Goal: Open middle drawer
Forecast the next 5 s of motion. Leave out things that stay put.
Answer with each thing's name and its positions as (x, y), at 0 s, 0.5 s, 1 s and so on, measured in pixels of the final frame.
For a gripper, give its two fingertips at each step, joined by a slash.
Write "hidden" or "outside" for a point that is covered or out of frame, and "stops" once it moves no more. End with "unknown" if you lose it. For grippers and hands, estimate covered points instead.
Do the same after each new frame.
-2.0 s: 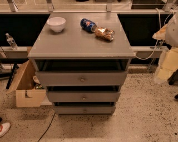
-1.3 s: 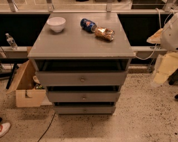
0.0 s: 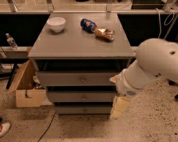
robot gripper: (110, 80)/(113, 118) (107, 86)/(108, 119) (105, 89)/(106, 120) (107, 92)/(108, 120) (108, 95)/(109, 120) (106, 93)/(108, 119) (102, 91)/(105, 116) (100, 88)/(103, 112) (99, 88)/(102, 111) (99, 88)/(101, 111) (100, 89)/(102, 112)

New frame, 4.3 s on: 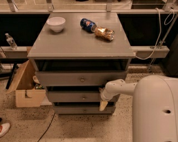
gray drawer with round knob: (83, 93) (83, 95) (83, 98) (83, 99) (83, 99) (83, 100) (83, 102) (82, 106) (82, 109) stops
robot gripper: (99, 88)/(101, 110) (100, 89)/(102, 112) (101, 90)/(103, 113) (102, 90)/(103, 114) (102, 95)/(105, 119) (102, 99)/(106, 123) (102, 104)/(106, 121) (103, 110)/(105, 119) (104, 114)/(106, 122) (104, 114)/(105, 123) (106, 111)/(109, 124)

